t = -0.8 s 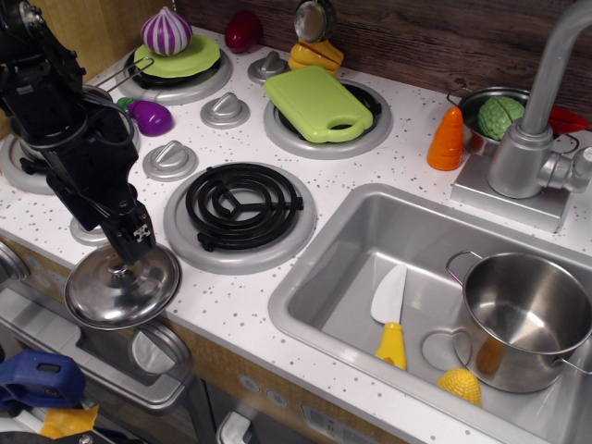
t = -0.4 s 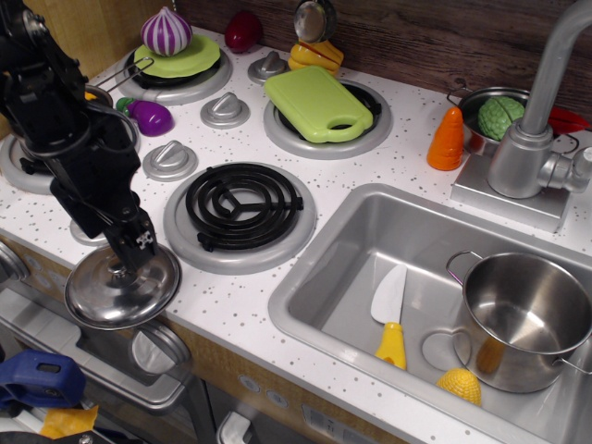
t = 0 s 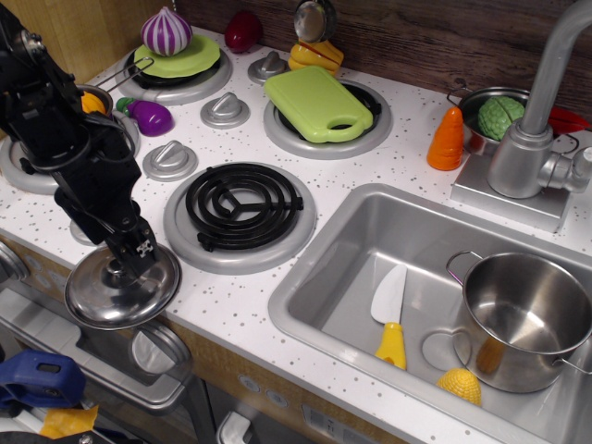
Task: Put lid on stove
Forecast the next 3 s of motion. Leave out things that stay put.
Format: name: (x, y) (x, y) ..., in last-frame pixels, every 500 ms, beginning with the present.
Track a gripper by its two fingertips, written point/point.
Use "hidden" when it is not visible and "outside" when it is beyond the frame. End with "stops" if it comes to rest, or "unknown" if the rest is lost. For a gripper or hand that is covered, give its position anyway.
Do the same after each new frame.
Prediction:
silver metal lid: (122, 286) (122, 286) (125, 287) (120, 292) (124, 242) (177, 198) (238, 182)
black robot gripper: (135, 276)/(102, 249) (137, 290)/(107, 264) (131, 287)/(114, 272) (123, 289)/(112, 279) (127, 239)/(116, 230) (180, 195)/(169, 186) (244, 179)/(231, 170)

